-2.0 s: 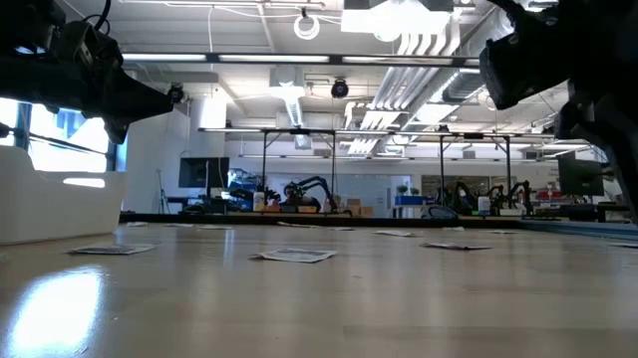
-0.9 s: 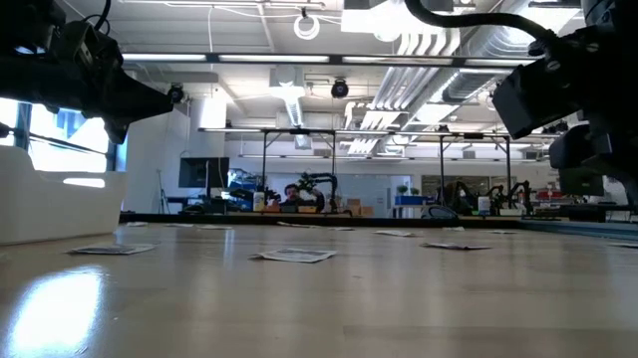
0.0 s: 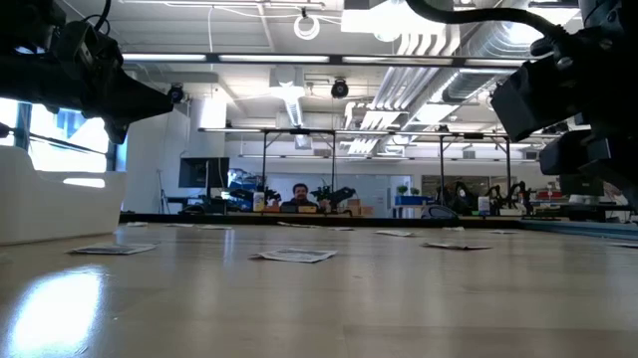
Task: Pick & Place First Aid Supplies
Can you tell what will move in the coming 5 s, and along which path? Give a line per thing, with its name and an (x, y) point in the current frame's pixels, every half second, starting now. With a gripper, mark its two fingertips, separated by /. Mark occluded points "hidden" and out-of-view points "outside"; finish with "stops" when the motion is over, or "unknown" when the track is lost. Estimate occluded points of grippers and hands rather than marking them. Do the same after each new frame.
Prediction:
robot's right gripper: outside outside (630, 93)/(630, 93) outside outside outside outside outside outside outside outside

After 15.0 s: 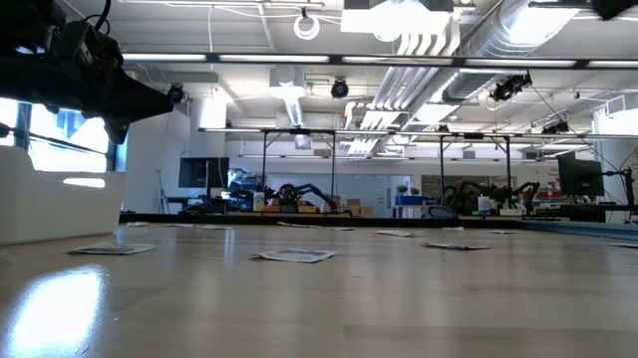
large flat white packet: (396, 234) (396, 234) (396, 234) (396, 234) (396, 234) (397, 234) (400, 234) (400, 230) (398, 225) (396, 219) (423, 227)
robot's right gripper: outside (430, 83)/(437, 86) (395, 158)/(401, 163) (408, 215)/(417, 215) (404, 221)/(425, 224) (408, 238)/(419, 239) (414, 235)/(424, 237) (415, 236)/(424, 238) (419, 237)/(419, 237) (421, 201)/(421, 201) (445, 213)/(445, 213)

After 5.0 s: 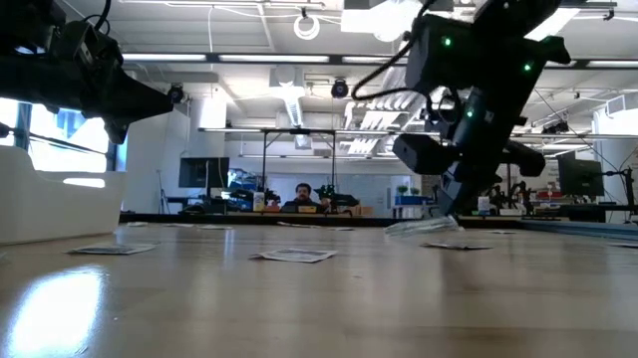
large flat white packet: (423, 227) (418, 238) (417, 238) (419, 239) (510, 131) (565, 66) hidden hidden hidden hidden hidden
robot's right gripper: (445, 213)/(445, 213) (442, 228)/(452, 228) (440, 241)/(448, 241) (448, 234)/(448, 234) (476, 139)/(476, 139) outside outside outside outside (412, 109)/(414, 108) (413, 179)/(430, 178)

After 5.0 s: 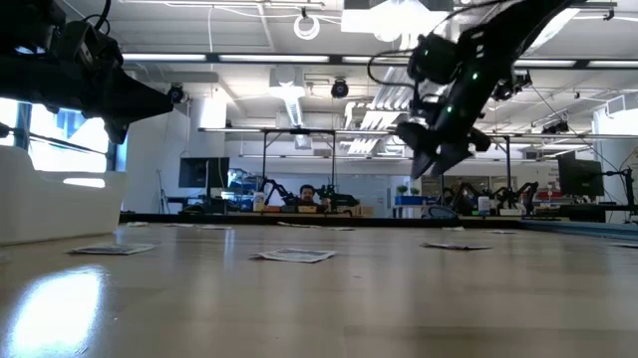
small white packet: (454, 229) (454, 229) (455, 229) (452, 229) (439, 229) (433, 230) (433, 230) (433, 229) (434, 227) (436, 221) (438, 215)
robot's right gripper: (413, 179)/(430, 178) (425, 209)/(448, 209) (434, 217)/(456, 220) (434, 232)/(457, 234) (419, 222)/(444, 225) (398, 222)/(420, 223) (402, 232)/(424, 232) (412, 244)/(430, 244) (430, 245)/(431, 245) (417, 204)/(418, 204) (437, 192)/(437, 192)

